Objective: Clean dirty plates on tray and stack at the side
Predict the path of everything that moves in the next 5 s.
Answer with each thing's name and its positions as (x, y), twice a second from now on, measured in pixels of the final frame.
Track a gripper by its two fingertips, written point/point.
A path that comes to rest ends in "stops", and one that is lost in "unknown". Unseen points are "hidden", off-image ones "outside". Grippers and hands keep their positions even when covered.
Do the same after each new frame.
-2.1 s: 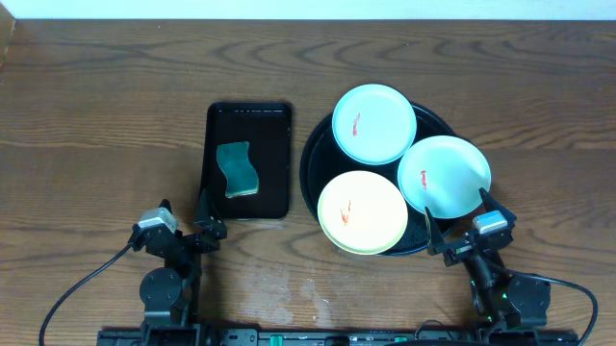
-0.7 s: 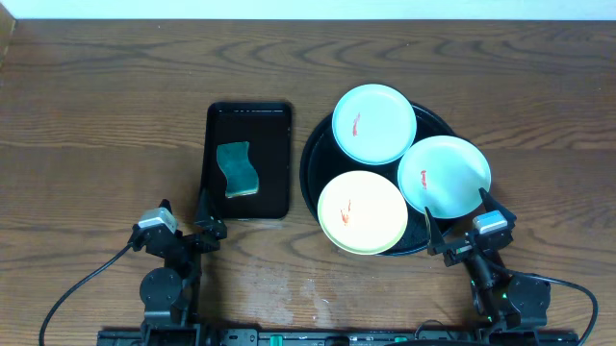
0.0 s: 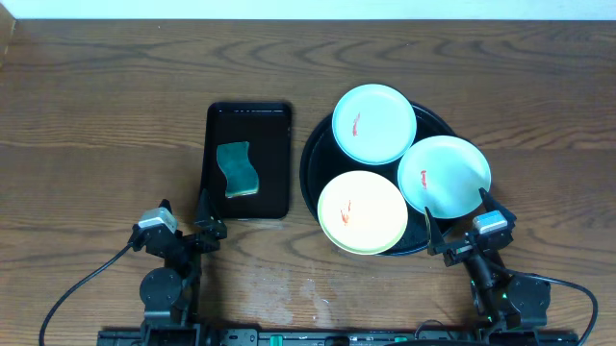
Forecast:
green and yellow sponge: (238, 169) (238, 169) (238, 169) (238, 169) (238, 169) (239, 173) (243, 181) (245, 186) (249, 187) (254, 188) (257, 188)
robot's left gripper: (163, 202)/(202, 192) (165, 202)/(204, 192) (186, 196)/(223, 193) (166, 174)/(210, 166) (197, 187)/(230, 179) (222, 184)/(251, 178) (244, 184)/(247, 184) (219, 170)/(246, 167) (233, 171)/(236, 171) (235, 172)/(262, 170) (245, 175)/(255, 174)
robot's right gripper: (427, 208)/(477, 191) (427, 208)/(477, 191) (419, 213)/(466, 192) (430, 177)/(479, 161) (410, 151)/(451, 145) (409, 157)/(446, 154) (410, 160)/(445, 157) (410, 161)/(445, 158) (409, 166)/(445, 164) (412, 171)/(447, 170) (400, 211)/(431, 209)

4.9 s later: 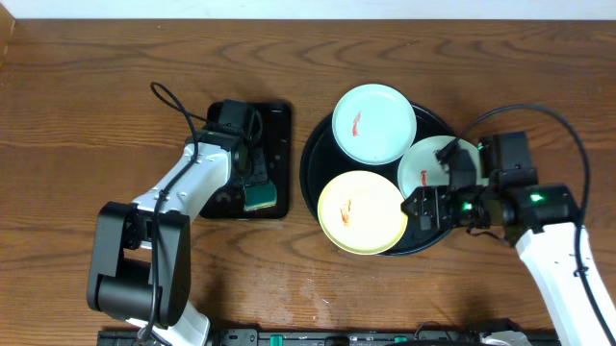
green and yellow sponge: (257, 188) (257, 189) (257, 191) (255, 191) (253, 192) (255, 195) (250, 186) (272, 188) (306, 185) (353, 197) (344, 196)
yellow plate: (362, 212) (362, 212) (362, 212) (362, 212) (362, 212) (362, 212) (358, 215) (359, 205) (361, 201) stops
robot's left gripper: (239, 176)/(259, 174) (240, 182)/(263, 179) (251, 184)/(257, 183) (237, 193)/(261, 189) (241, 187)/(261, 185) (252, 192)/(255, 191) (243, 171)/(246, 170) (268, 173)/(271, 173) (309, 170)/(311, 170) (357, 192)/(359, 192) (322, 193)/(324, 193)
robot's right gripper: (402, 208)/(434, 207) (400, 209)/(431, 206) (399, 207)/(431, 204) (399, 206)/(431, 204) (399, 206)/(431, 204) (405, 211)/(427, 212) (396, 222)/(398, 222) (401, 203)/(401, 203) stops

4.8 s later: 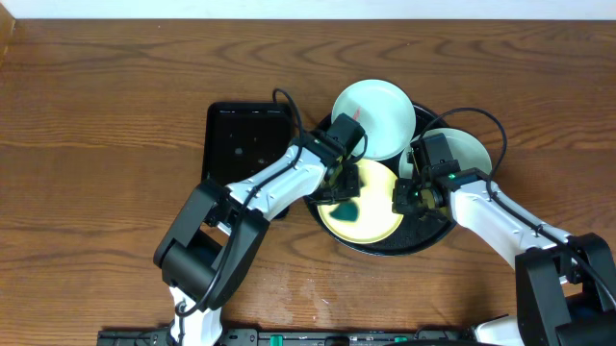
green and yellow sponge: (347, 198) (338, 193) (366, 200) (360, 193) (335, 192) (300, 191) (257, 185) (238, 183) stops
yellow plate: (361, 201) (360, 196) (361, 196) (360, 195) (358, 196) (358, 197) (359, 198) (360, 196) (338, 137) (267, 123) (247, 122)
robot's left gripper: (341, 194)/(343, 195) (332, 185)/(335, 185) (382, 196)/(385, 196) (355, 180)/(357, 180) (314, 189)/(316, 189) (303, 176)/(305, 177) (235, 153)/(237, 153) (216, 164)/(250, 159) (191, 166)/(234, 158) stops
robot's right gripper: (403, 202)/(403, 202) (402, 203)/(402, 203) (403, 202)/(403, 202) (402, 202)/(402, 202) (400, 203)/(400, 203) (400, 203)/(400, 203) (400, 203)/(400, 203) (401, 197)/(401, 197) (393, 123)/(393, 123) (299, 103)/(299, 103) (285, 98)/(285, 98)

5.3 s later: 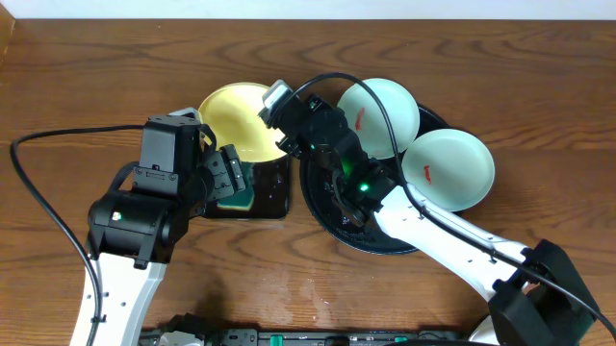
yellow plate: (245, 122) (246, 118) (244, 118) (251, 123) (262, 120) (304, 127) (390, 130) (518, 139) (544, 162) (538, 167) (538, 167)
robot's right gripper: (284, 96)/(284, 96) (283, 90)/(283, 90) (281, 90)/(281, 90) (285, 97)/(285, 97) (293, 97)/(293, 97) (311, 132)/(311, 132) (452, 130)/(452, 130) (584, 167)/(584, 167) (576, 175)/(592, 200) (504, 155)/(525, 170) (488, 188)/(493, 190)

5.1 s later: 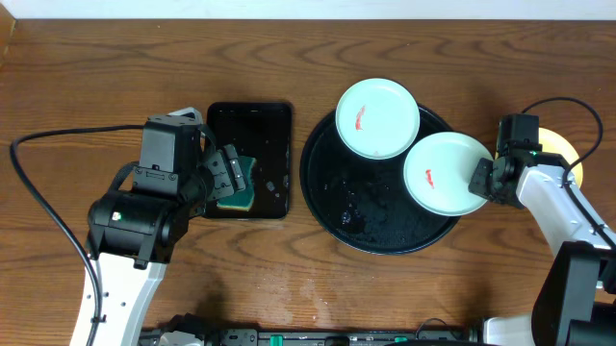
mint green plate: (449, 174) (424, 177) (388, 197) (368, 210) (370, 209) (375, 198) stops
robot's left gripper: (188, 166)/(233, 158) (188, 166)/(233, 158) (188, 165)/(233, 157) (188, 165)/(233, 158) (188, 165)/(233, 158) (188, 167)/(233, 159) (206, 180)/(243, 174) (230, 175)/(249, 173) (231, 177)/(247, 176) (231, 190)/(247, 189) (228, 188)/(246, 187)
robot's right gripper: (491, 189)/(491, 189) (472, 183)/(472, 183) (410, 213)/(410, 213) (415, 181)/(431, 181) (413, 204)/(413, 204) (414, 193)/(426, 194) (414, 196)/(434, 196) (412, 194)/(432, 192) (409, 197)/(428, 195) stops

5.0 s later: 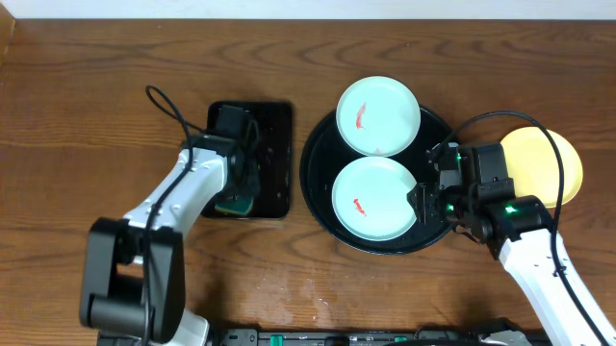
green and yellow sponge: (236, 190) (237, 191) (237, 191) (238, 191) (239, 191) (240, 191) (237, 192) (243, 191) (253, 186) (253, 189) (249, 193)
robot's left gripper: (228, 188)/(246, 187) (230, 187)/(241, 186) (236, 181)/(238, 181) (227, 163)/(244, 162) (231, 185)/(248, 184) (234, 187)/(253, 186) (237, 189)/(240, 189) (234, 177)/(246, 177) (228, 174)/(250, 173) (249, 183)/(251, 182) (250, 173)/(252, 173)
robot's right gripper: (409, 197)/(428, 195) (409, 197)/(428, 195) (410, 183)/(422, 183) (407, 196)/(424, 195) (411, 195)/(419, 194) (414, 192)/(418, 191) (414, 191)/(421, 191) (413, 191)/(423, 190) (412, 192)/(424, 191) (412, 193)/(424, 192) (415, 188)/(417, 187)

